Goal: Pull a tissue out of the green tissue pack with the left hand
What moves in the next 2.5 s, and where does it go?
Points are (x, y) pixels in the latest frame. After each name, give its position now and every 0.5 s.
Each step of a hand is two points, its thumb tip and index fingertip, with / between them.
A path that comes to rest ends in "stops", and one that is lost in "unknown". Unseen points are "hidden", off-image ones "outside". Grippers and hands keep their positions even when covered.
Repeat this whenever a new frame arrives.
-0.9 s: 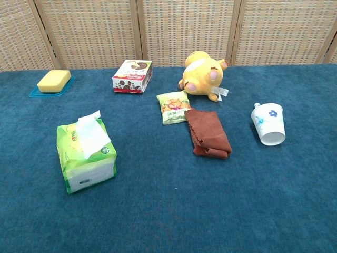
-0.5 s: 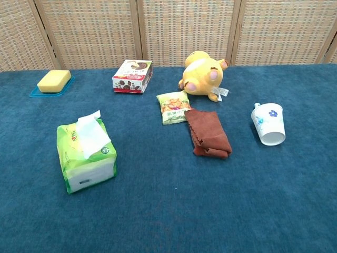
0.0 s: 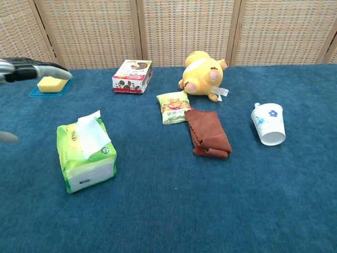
white tissue: (92, 134) (92, 134) (89, 136) (95, 113) (126, 51) (158, 27)
left robot hand: (18, 139)/(72, 77) (78, 151)/(130, 108) (90, 138)/(98, 128) (96, 95)/(95, 92) (114, 11)/(116, 6) outside

